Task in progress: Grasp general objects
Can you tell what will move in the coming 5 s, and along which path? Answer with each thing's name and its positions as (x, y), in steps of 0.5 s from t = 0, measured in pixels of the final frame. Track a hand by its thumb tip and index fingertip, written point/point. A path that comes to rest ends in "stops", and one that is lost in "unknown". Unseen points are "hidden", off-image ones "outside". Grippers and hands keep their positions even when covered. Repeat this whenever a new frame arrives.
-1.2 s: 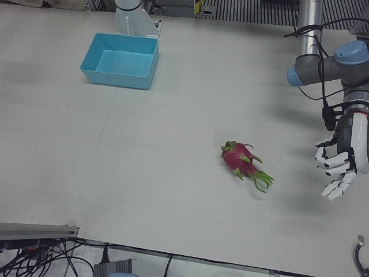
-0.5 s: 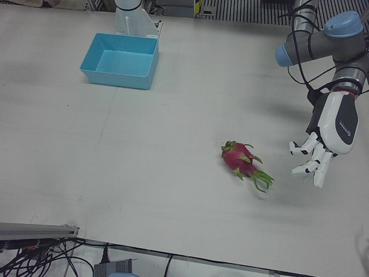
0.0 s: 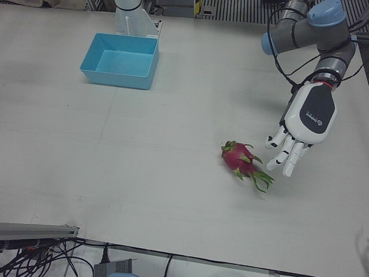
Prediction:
pink dragon fruit with green leaves: (243, 163) (243, 163) (243, 163) (243, 163) (243, 163) (243, 163) (243, 164) (243, 164) (242, 164) (232, 153) (221, 140)
white five-fingered robot hand: (293, 150)/(292, 164) (269, 156)/(262, 174) (248, 161)/(235, 182) (248, 161)/(236, 183) (247, 161)/(236, 184) (245, 161)/(234, 184) (243, 160)/(231, 184) (240, 160)/(229, 183) (240, 161)/(230, 182) (230, 150)/(218, 167) (219, 138)/(206, 151)

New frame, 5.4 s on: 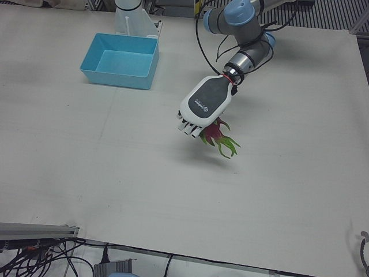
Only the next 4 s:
pink dragon fruit with green leaves: (211, 129) (180, 96) (149, 63) (118, 30) (117, 36) (118, 46) (119, 55) (116, 58) (114, 61)
white five-fingered robot hand: (210, 128)/(195, 137) (178, 95)/(164, 101) (146, 62)/(132, 64) (114, 30)/(101, 27) (109, 26)/(91, 20) (106, 25)/(82, 15) (103, 25)/(75, 12) (105, 39)/(84, 29) (107, 50)/(91, 43)

